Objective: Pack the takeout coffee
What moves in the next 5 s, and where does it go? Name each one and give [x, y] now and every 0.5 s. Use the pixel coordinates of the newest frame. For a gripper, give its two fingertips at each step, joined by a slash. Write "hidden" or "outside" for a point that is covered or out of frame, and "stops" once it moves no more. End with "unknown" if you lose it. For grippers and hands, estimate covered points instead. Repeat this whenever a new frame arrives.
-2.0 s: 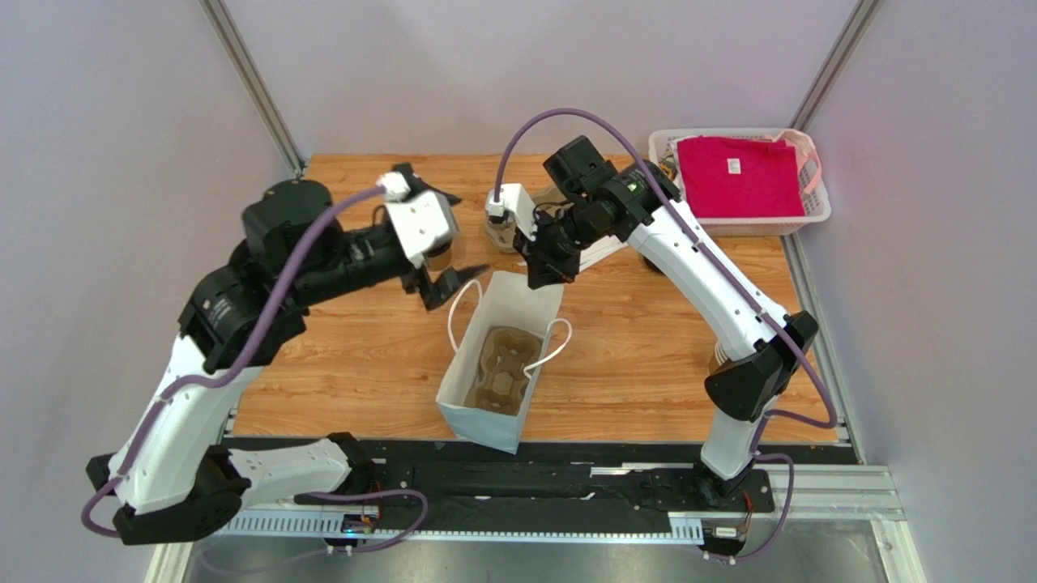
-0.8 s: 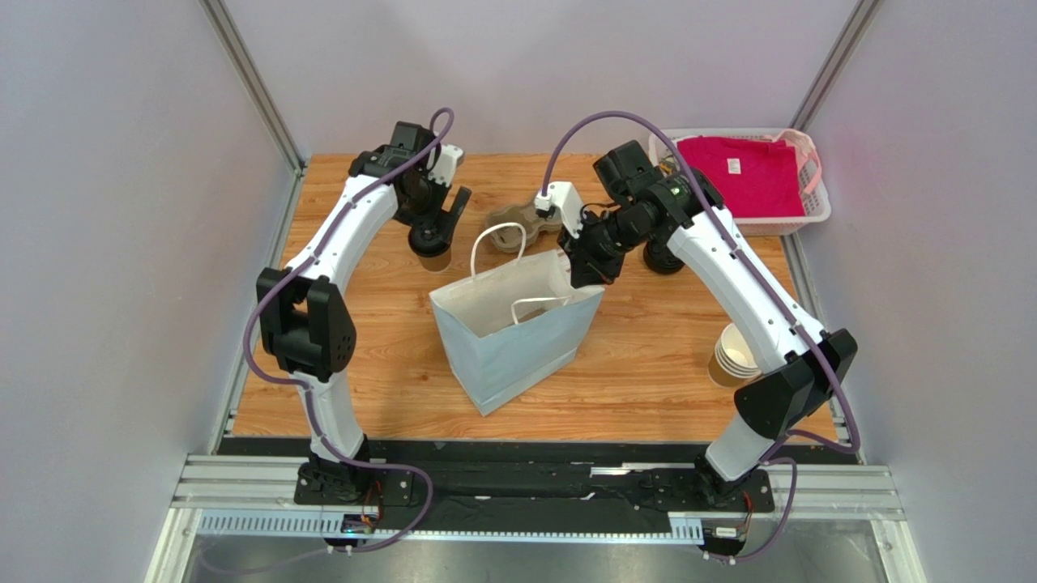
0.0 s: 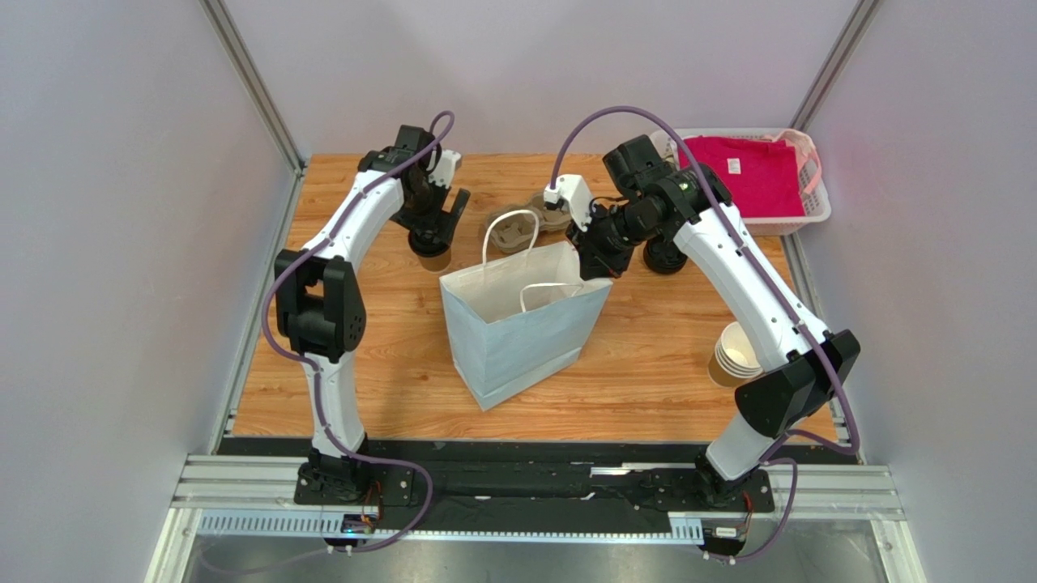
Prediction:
light blue paper bag with white handles: [522, 322] [522, 322] [522, 322] [522, 322] [522, 323] [526, 326] [529, 326] [528, 326] [521, 332] [511, 342] [510, 347]
brown coffee cup with black lid: [431, 249] [431, 249] [431, 249] [431, 249] [431, 249] [431, 252] [415, 212] [469, 250] [522, 298] hidden [538, 300]
brown pulp cup carrier: hidden hidden hidden hidden hidden [528, 335] [529, 333] [528, 335] [521, 341] hidden [510, 358]
robot's left gripper: [412, 227]/[450, 241] [413, 224]/[448, 236] [414, 227]/[447, 239] [416, 229]/[447, 240] [416, 230]/[447, 242] [416, 231]/[446, 242] [383, 207]/[418, 222] [449, 214]/[466, 268] [510, 262]/[507, 313] [526, 305]/[505, 351] [527, 283]/[506, 331]
robot's right gripper: [584, 276]/[584, 276] [584, 276]/[584, 276] [584, 275]/[584, 275] [583, 274]/[583, 274] [583, 273]/[583, 273] [580, 264]/[580, 264] [582, 264]/[582, 264] [581, 264]/[581, 264] [566, 272]/[566, 272] [557, 280]/[557, 280] [552, 276]/[552, 276]

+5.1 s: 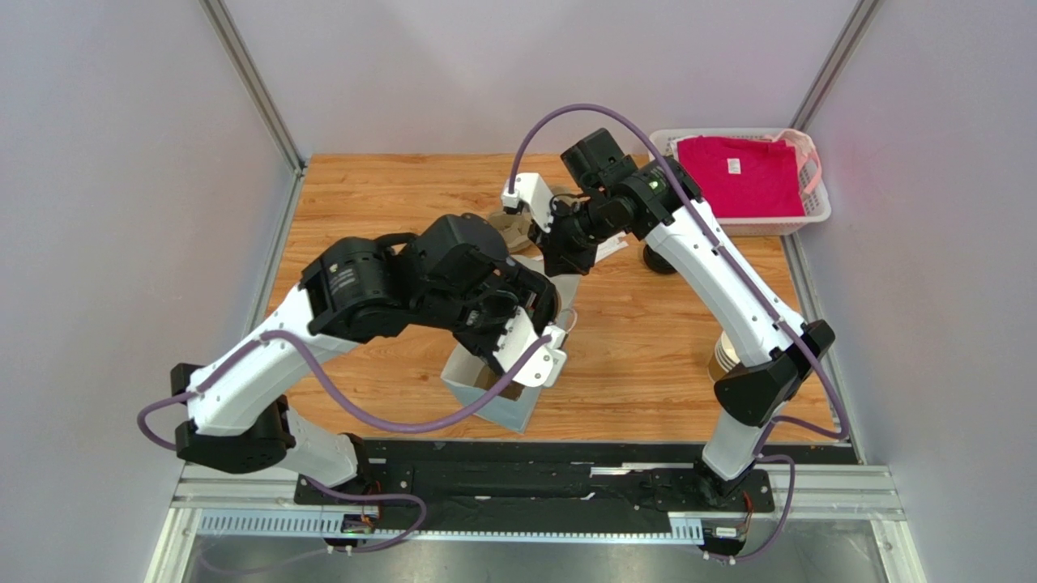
light blue paper bag with white handles: [510, 348] [504, 356] [498, 360] [504, 369] [507, 371] [506, 369] [504, 369] [502, 367] [497, 363] [498, 363] [506, 363]
brown coffee cup with black lid: [538, 300] [525, 325] [516, 340] [517, 354] [517, 369] hidden hidden hidden hidden hidden hidden
robot's left gripper: [537, 284]/[514, 330] [520, 307]/[496, 349] [514, 330]/[491, 370] [517, 348]/[494, 387] [513, 360]/[490, 399] [519, 355]/[498, 395] [518, 348]/[501, 390] [510, 344]/[499, 387] [515, 343]/[504, 387] stops
robot's right gripper: [548, 274]/[548, 274] [550, 292]/[550, 292] [550, 318]/[550, 318] [545, 317]/[545, 317] [566, 358]/[572, 313] [574, 366]/[575, 317] [573, 384]/[570, 368] [579, 401]/[577, 392] [592, 385]/[588, 344] [556, 376]/[553, 353] [579, 400]/[579, 400]

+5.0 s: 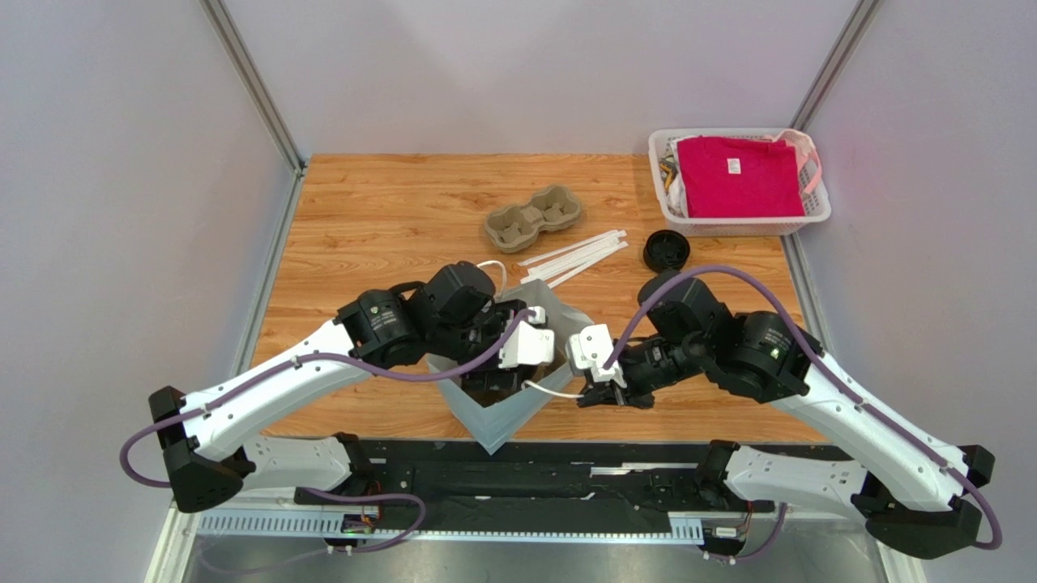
robot's left gripper: [512, 337]/[510, 381] [513, 323]/[517, 365] [512, 337]/[508, 379] [515, 355]/[503, 397] [513, 357]/[500, 398] [495, 327]/[496, 370] [477, 325]/[480, 367] [474, 335]/[473, 376] [472, 334]/[472, 375] [471, 336]/[470, 377] [464, 329]/[465, 369]
robot's right gripper: [579, 404]/[579, 404] [576, 417]/[572, 402] [594, 357]/[603, 303] [565, 300]/[574, 263] [536, 313]/[533, 280] [534, 292]/[534, 292] [531, 320]/[531, 320] [533, 312]/[533, 312] [532, 340]/[537, 314] [522, 333]/[522, 333] [528, 333]/[528, 333]

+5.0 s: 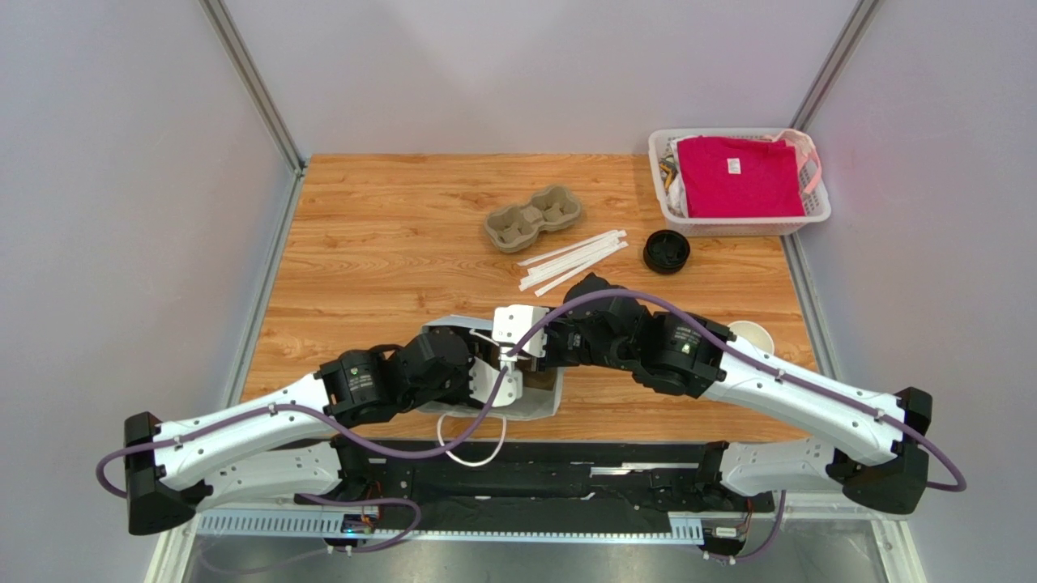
light blue paper bag with white handles: [493, 369] [493, 368] [494, 368] [489, 369] [484, 370] [479, 370] [484, 367] [493, 359] [496, 355] [500, 353] [504, 342]
brown pulp cup carrier: [510, 368] [511, 368] [512, 366] [503, 359] [498, 358] hidden hidden hidden hidden hidden [507, 334]

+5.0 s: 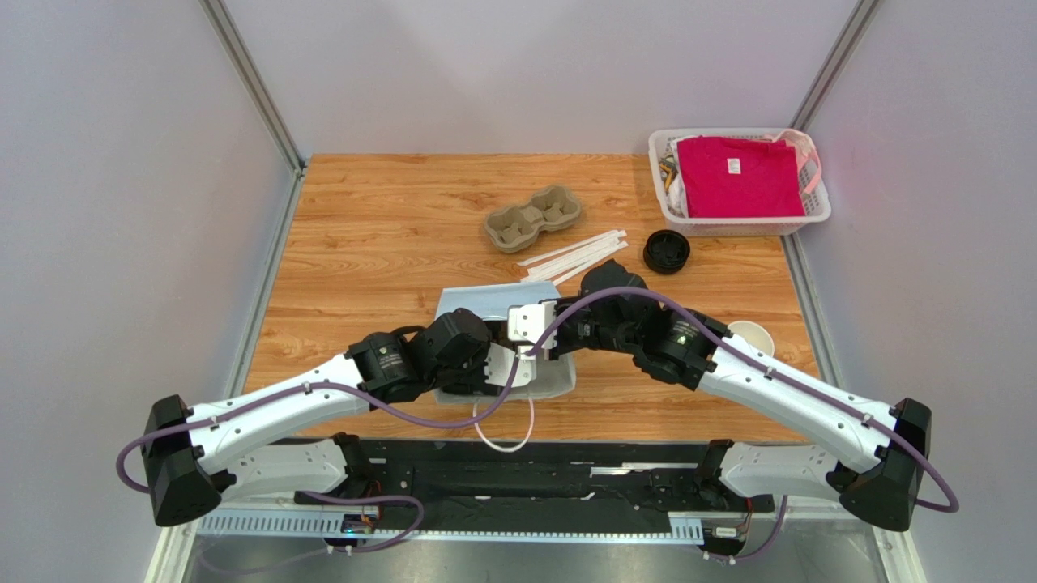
light blue paper bag with white handles: [504, 342] [501, 343] [501, 346] [502, 337] [506, 311] [506, 293] [505, 289] [503, 293] [504, 300] stops
brown pulp cup carrier: [507, 334] [507, 334] [507, 337] [512, 331] [512, 321] hidden hidden hidden [506, 304] stops
robot's left gripper: [472, 327]/[475, 366] [468, 317]/[471, 356] [470, 319]/[472, 359] [471, 315]/[474, 353] [476, 304]/[479, 341] [479, 294]/[482, 329] [480, 291]/[482, 325] [478, 289]/[481, 324] [476, 289]/[480, 325] [477, 284]/[482, 327] [479, 281]/[484, 326]
robot's right gripper: [531, 317]/[531, 317] [531, 315]/[531, 315] [531, 315]/[531, 315] [533, 302]/[533, 302] [530, 276]/[530, 276] [532, 258]/[532, 258] stops

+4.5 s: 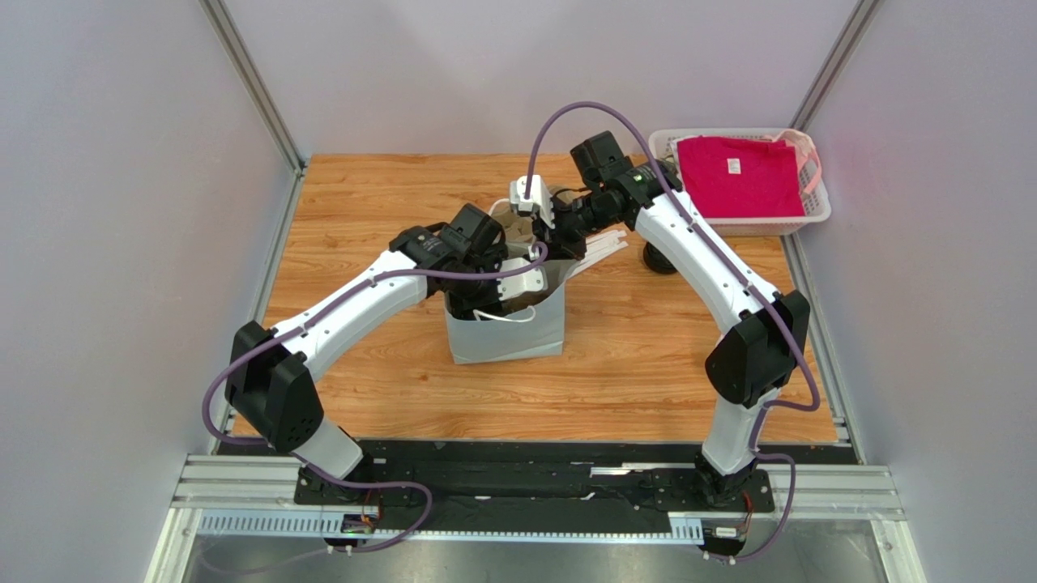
light blue paper bag with white handles: [507, 301] [507, 303] [507, 306] [509, 308] [508, 309] [487, 317] [476, 321] stops
robot's left gripper: [477, 284]/[482, 327] [479, 280]/[485, 326] [482, 262]/[489, 311] [478, 239]/[492, 289] [440, 182]/[475, 223] [395, 190]/[437, 218] [370, 197]/[415, 218] [361, 187]/[407, 207] [359, 190]/[405, 207] [354, 197]/[399, 214] [354, 197]/[399, 214]
robot's right gripper: [535, 261]/[535, 261] [535, 261]/[535, 261] [536, 262]/[536, 262] [537, 262]/[537, 262] [531, 266]/[531, 266] [504, 274]/[504, 274] [495, 266]/[498, 243] [579, 198]/[596, 185] [585, 262]/[591, 260] [562, 271]/[565, 270] [570, 286]/[572, 286]

